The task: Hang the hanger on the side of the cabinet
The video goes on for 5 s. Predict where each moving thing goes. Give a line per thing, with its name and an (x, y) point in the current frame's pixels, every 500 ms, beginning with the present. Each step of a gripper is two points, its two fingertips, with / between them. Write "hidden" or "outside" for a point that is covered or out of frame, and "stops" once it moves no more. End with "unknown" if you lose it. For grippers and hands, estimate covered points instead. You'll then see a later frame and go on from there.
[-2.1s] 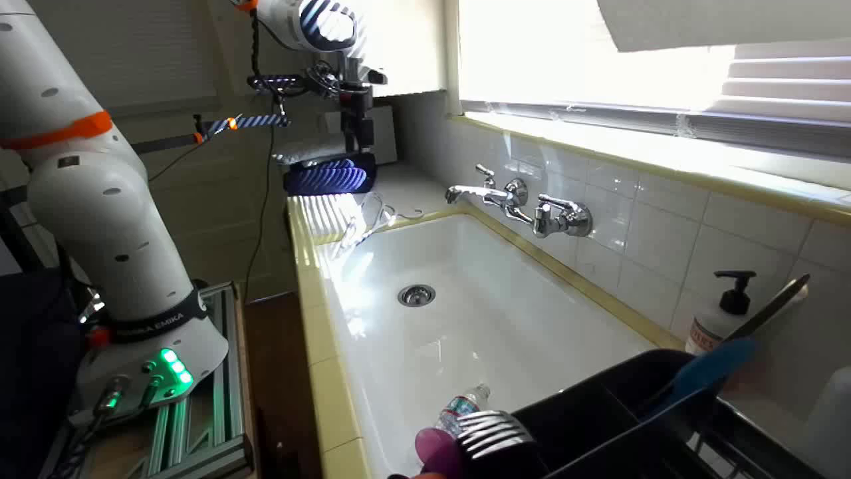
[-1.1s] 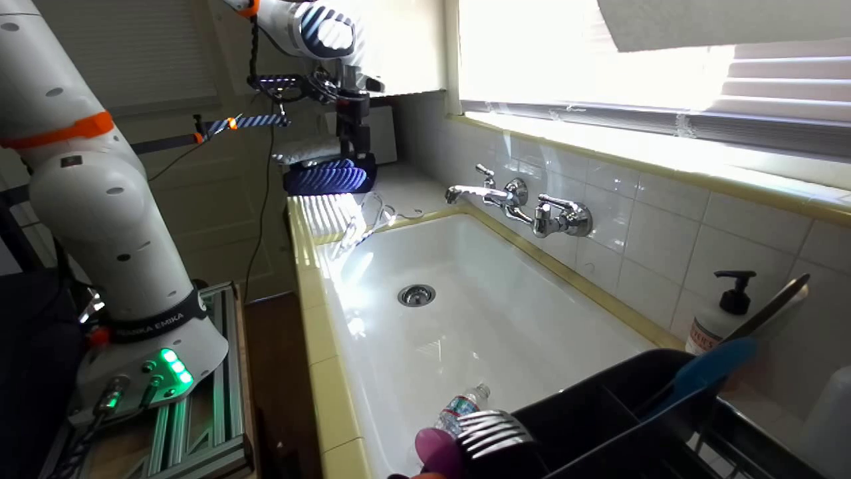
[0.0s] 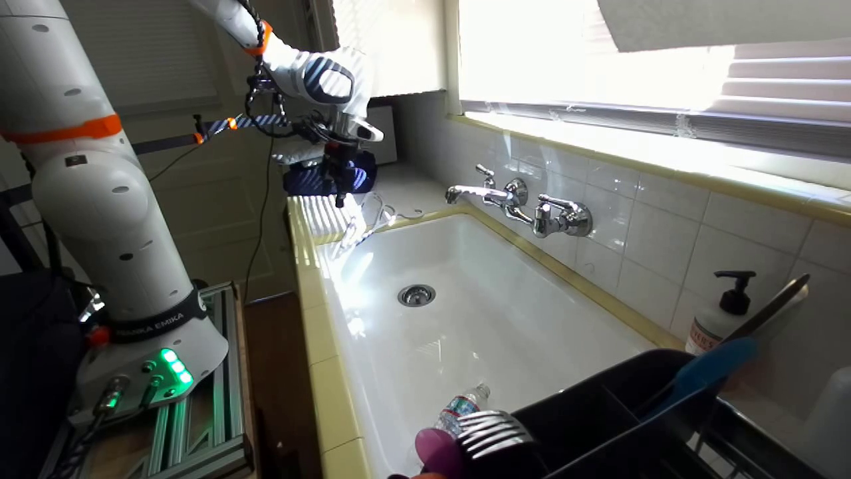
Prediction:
white plastic hanger: (370, 228) (370, 228) (370, 228) (370, 228) (370, 228) (370, 228) (370, 228) (370, 227) (371, 226) (376, 213) (379, 201)
gripper: (340, 207)/(327, 197) (337, 218)/(325, 207) (338, 231)/(325, 219) (347, 234)/(333, 221) (355, 233)/(339, 220) (368, 237)/(348, 226) (375, 240)/(354, 230) (371, 244)/(359, 239) (369, 243)/(363, 241) (376, 228)/(370, 226) (375, 212)/(368, 211)

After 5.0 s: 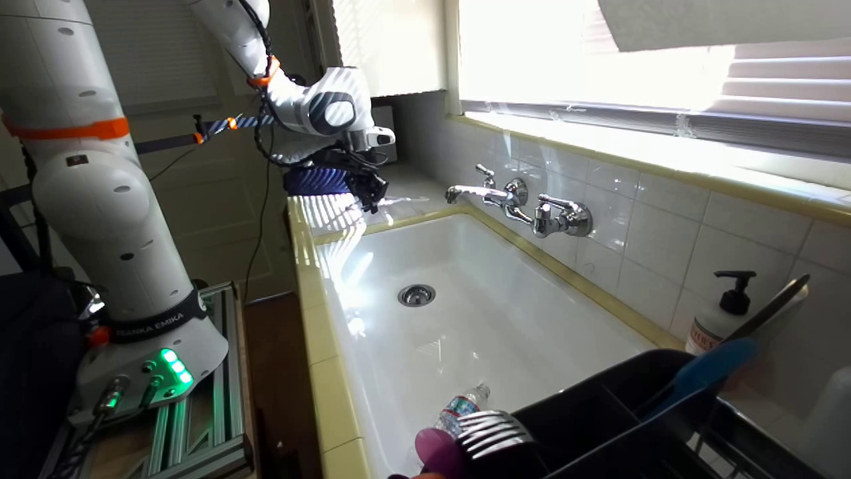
white plastic hanger: (379, 201) (378, 193) (375, 189) (366, 210) (356, 232) stops
gripper: (375, 212)/(368, 211) (374, 201)/(368, 199) (373, 191)/(366, 190) (360, 220)/(353, 218) (350, 249)/(344, 247) (355, 251)/(339, 244) (364, 237)/(340, 227) (375, 232)/(352, 222) (380, 236)/(358, 226) (384, 237)/(363, 227) (387, 239)/(367, 229)

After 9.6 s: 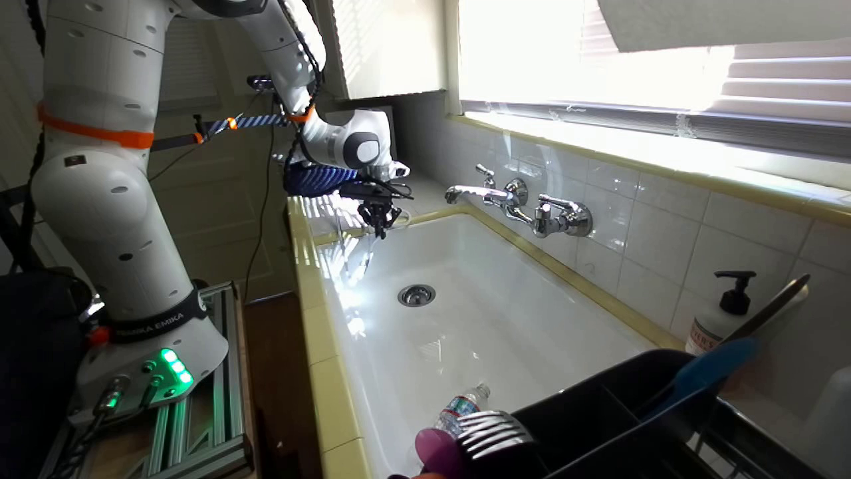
white plastic hanger: (360, 232) (363, 208) (364, 185) (362, 163) (359, 147) (359, 146) (360, 144) (360, 115) (369, 90) (380, 65) (386, 49)
gripper: (383, 237)/(380, 237) (388, 212)/(385, 212) (390, 183)/(386, 184) (389, 154)/(385, 156) (387, 137)/(383, 139) (387, 137)/(383, 139) (388, 135)/(384, 137) (386, 99)/(383, 102) (391, 76)/(389, 79) (399, 44)/(398, 48) (401, 21)/(400, 25)

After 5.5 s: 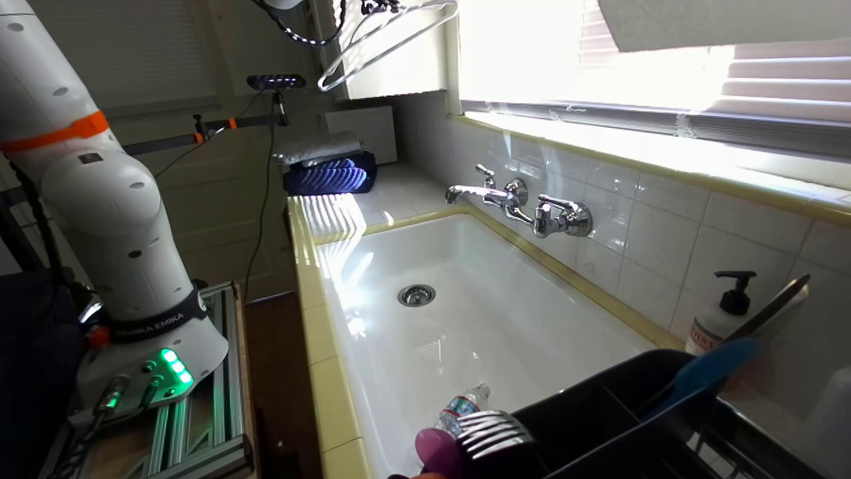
white plastic hanger: (384, 35) (381, 23) (375, 14) (368, 7) (364, 4) (360, 3) (357, 1) (358, 1) (359, 1) (363, 1) (367, 2)
gripper: (398, 5)/(397, 9) outside outside outside outside outside outside outside outside outside outside

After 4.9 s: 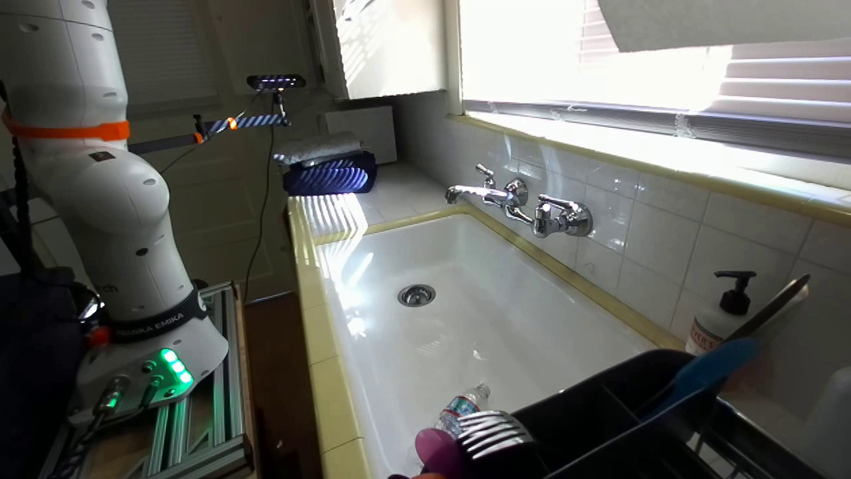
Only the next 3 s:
white plastic hanger: (364, 1) (375, 3) hidden (390, 1) stops
gripper: outside outside outside outside outside outside (384, 34)/(352, 52)

